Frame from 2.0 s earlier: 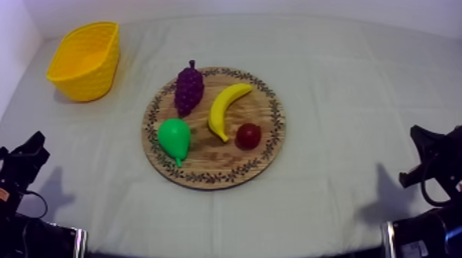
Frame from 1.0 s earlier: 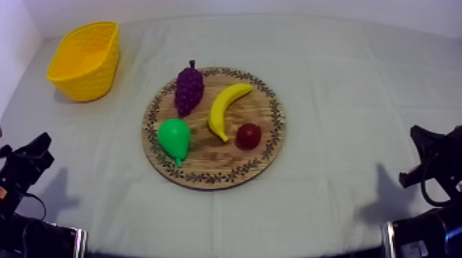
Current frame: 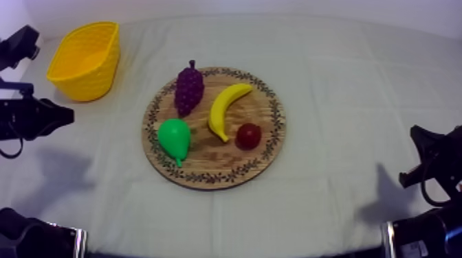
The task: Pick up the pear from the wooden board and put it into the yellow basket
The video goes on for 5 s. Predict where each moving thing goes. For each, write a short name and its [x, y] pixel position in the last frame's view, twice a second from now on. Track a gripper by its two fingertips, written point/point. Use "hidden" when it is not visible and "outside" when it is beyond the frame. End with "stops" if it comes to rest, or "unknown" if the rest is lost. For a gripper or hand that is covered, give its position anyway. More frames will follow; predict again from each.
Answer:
green toy pear: [175, 139] [175, 139] [175, 139] [175, 139] [175, 139] [175, 139] [175, 139] [174, 139] [172, 138] [161, 97] [150, 57]
robot's left gripper: [70, 123]/[70, 123] [116, 103]/[116, 103] [155, 95]/[157, 95] [139, 93]/[168, 95] [128, 102]/[178, 107] [135, 123]/[183, 130] [148, 134]/[192, 142] [156, 140]/[189, 146] [156, 138]/[186, 145] [150, 96]/[185, 101] [132, 64]/[169, 64]

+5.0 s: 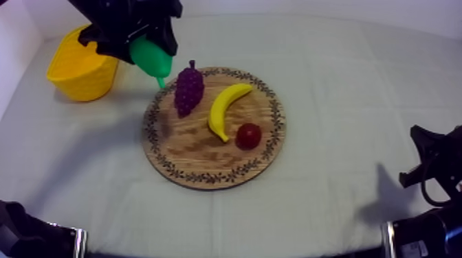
green toy pear: [150, 57] [117, 39] [71, 19] [59, 25] [70, 43] [82, 59] [83, 58] [81, 62] [82, 69] hidden hidden
robot's left gripper: [132, 64]/[169, 64] [103, 47]/[135, 46] [60, 29]/[88, 22] [42, 34]/[68, 26] [61, 51]/[86, 44] [69, 69]/[96, 62] [66, 68]/[99, 59] [56, 63]/[91, 52] [40, 56]/[76, 43] [31, 68]/[56, 57] [32, 82]/[36, 80]

